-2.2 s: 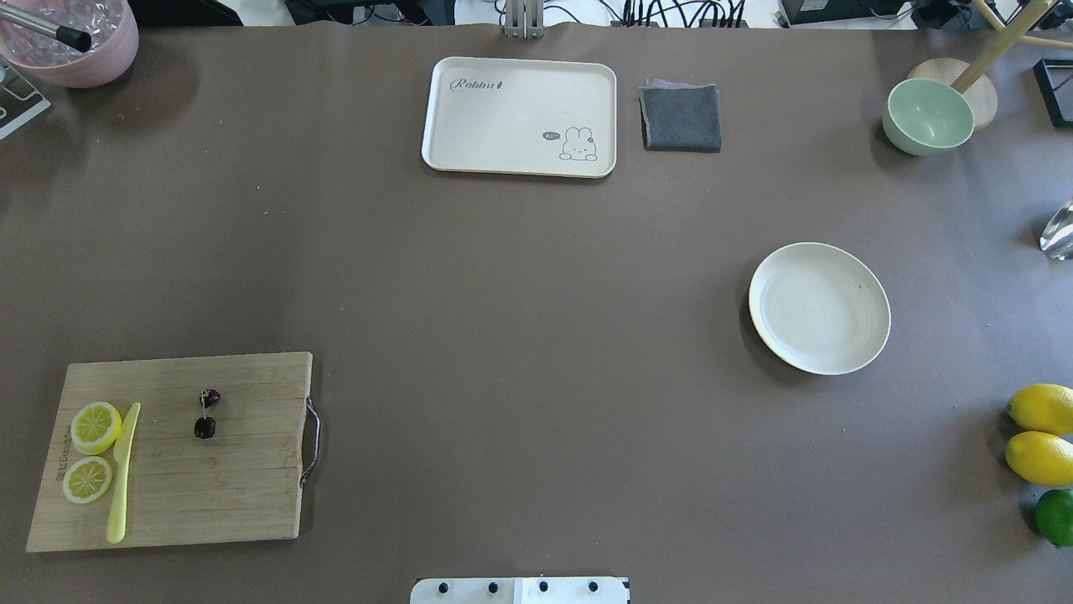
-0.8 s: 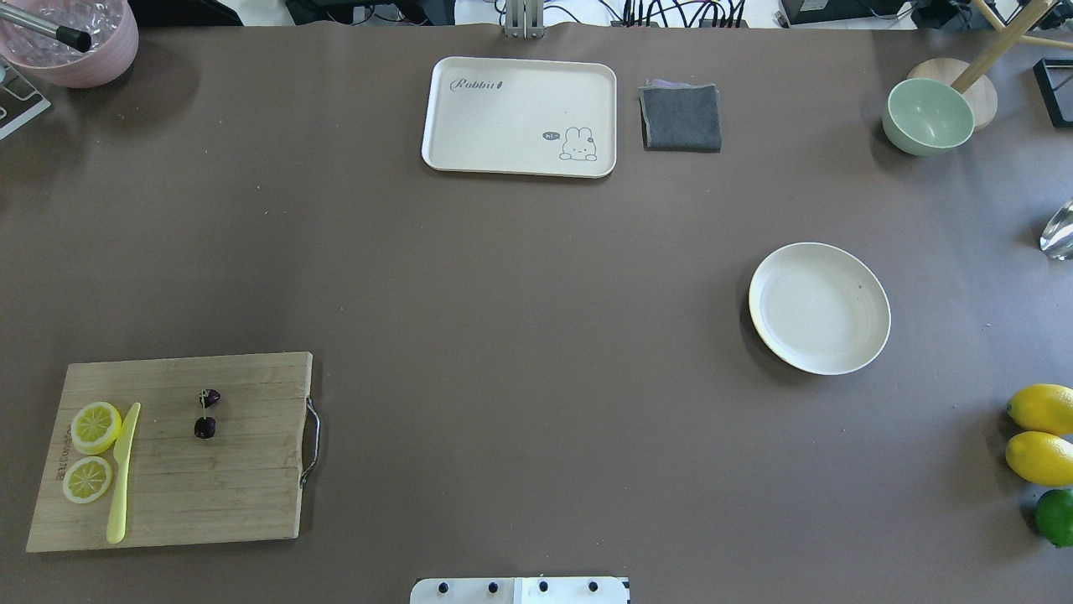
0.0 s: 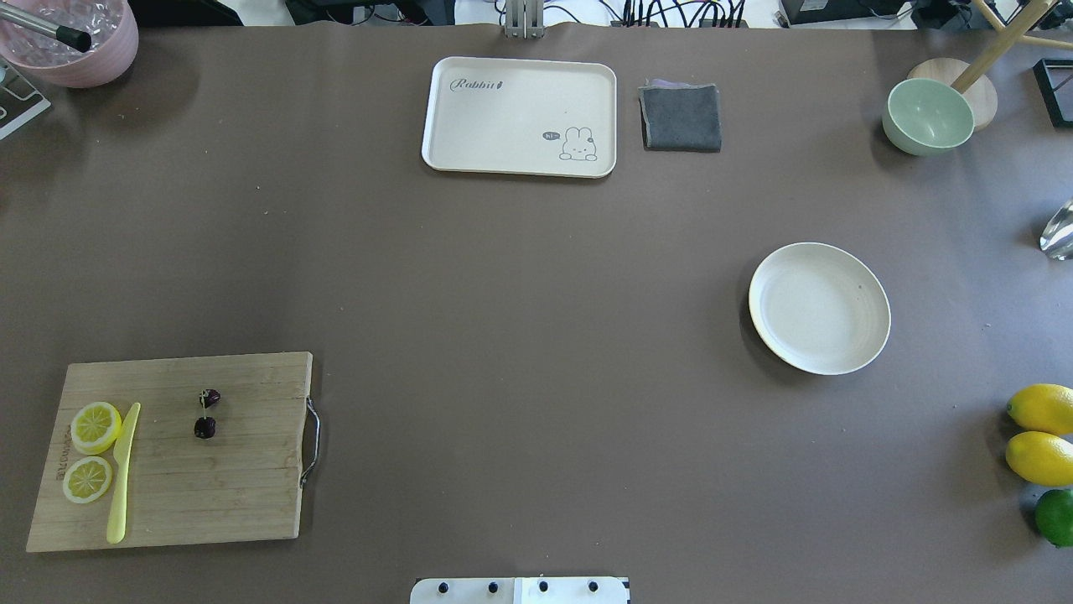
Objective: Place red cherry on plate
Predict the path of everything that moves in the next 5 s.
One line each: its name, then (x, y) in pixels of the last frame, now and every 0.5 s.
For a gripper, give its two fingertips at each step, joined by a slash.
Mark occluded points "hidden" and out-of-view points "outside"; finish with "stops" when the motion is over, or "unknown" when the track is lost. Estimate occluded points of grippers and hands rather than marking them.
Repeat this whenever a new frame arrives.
round cream plate: (820, 309) (820, 309) (820, 309) (820, 309) (820, 309) (820, 309) (820, 309) (822, 309) (819, 315) (801, 308) (708, 279)
robot's right gripper: outside outside outside outside (960, 191)/(1017, 188) (875, 243)/(925, 233) (851, 285)/(899, 270) (861, 294)/(885, 286) (875, 297)/(879, 295) (858, 290)/(861, 289) (779, 254)/(781, 254)

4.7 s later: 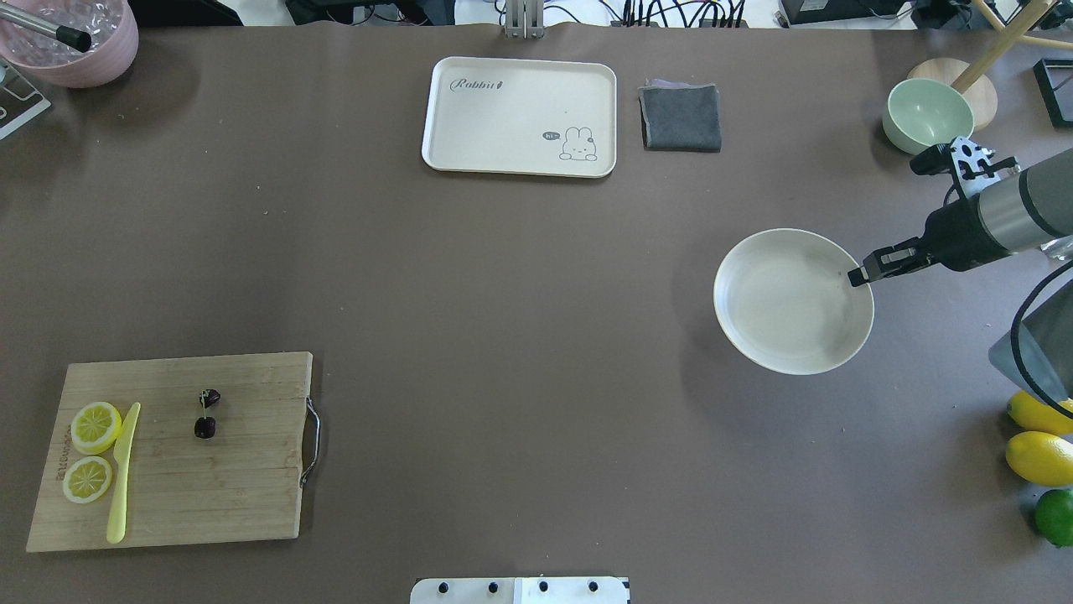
round cream plate: (793, 300) (665, 268) (538, 287) (509, 292) (510, 301) stops
robot's left gripper: outside outside outside outside outside outside outside outside/(55, 134) (129, 229)/(197, 229) (160, 327)/(230, 326) (157, 384)/(221, 386)
robot's right gripper: (849, 279)/(851, 279) (729, 257)/(731, 257) (608, 284)/(610, 285) (576, 292)/(579, 292) (577, 301)/(580, 302) (557, 286)/(594, 291) (591, 221)/(649, 235) (687, 174)/(743, 187) (783, 166)/(840, 173) (817, 164)/(874, 170) (825, 165)/(882, 171)

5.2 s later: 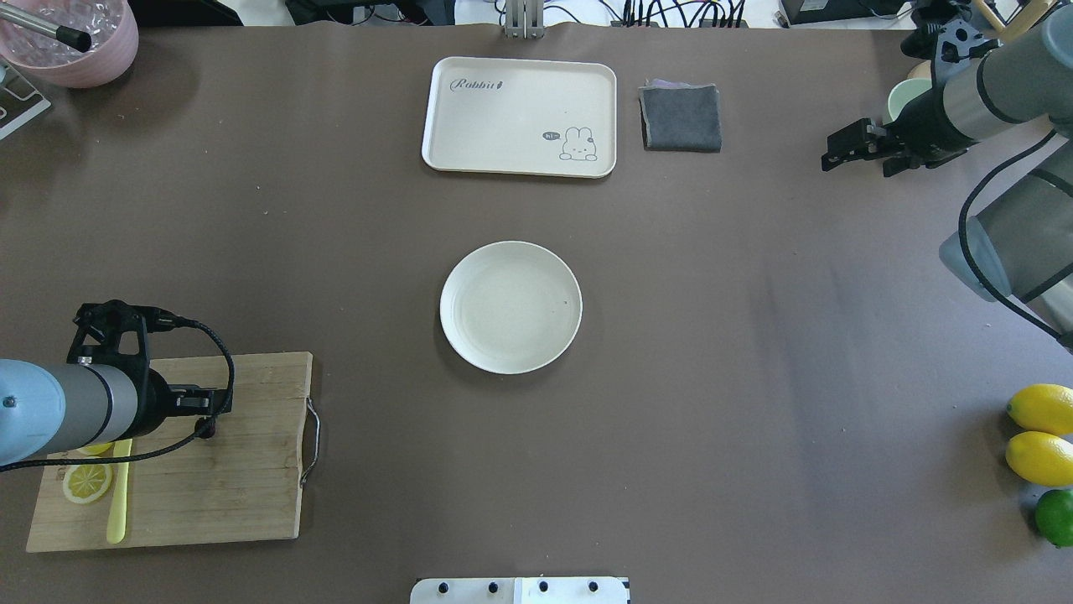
pair of dark red cherries: (206, 413) (206, 413) (207, 413) (202, 401) (177, 350) (213, 282) (360, 235) hidden hidden hidden hidden
robot's left gripper: (164, 394)/(223, 397) (193, 403)/(215, 404) (194, 400)/(216, 402) (201, 399)/(202, 399) (170, 341)/(171, 341) (200, 265)/(202, 265) (340, 220)/(342, 220) (466, 261)/(467, 261) (498, 287)/(499, 287) (493, 300)/(510, 301) (448, 275)/(513, 277)

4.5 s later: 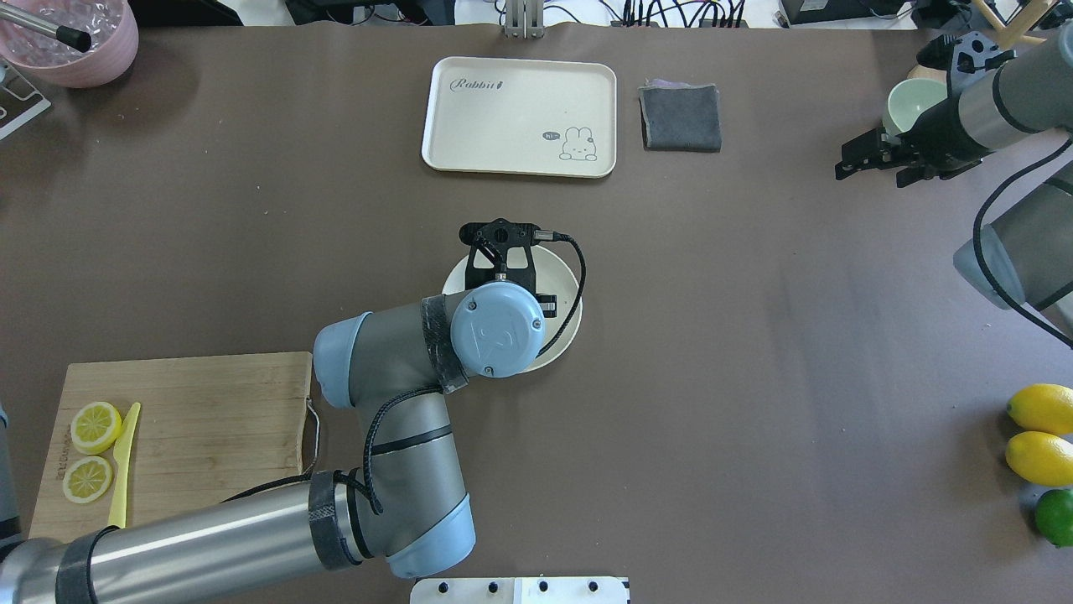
robot's left gripper: (492, 300)/(509, 301) (443, 270)/(509, 273) (289, 132)/(360, 149) (148, 80)/(222, 97) outside/(43, 100) outside outside outside outside stops
robot's right gripper: (839, 174)/(896, 181) (840, 172)/(897, 179) (883, 167)/(943, 172) (1014, 161)/outside outside outside outside outside stops

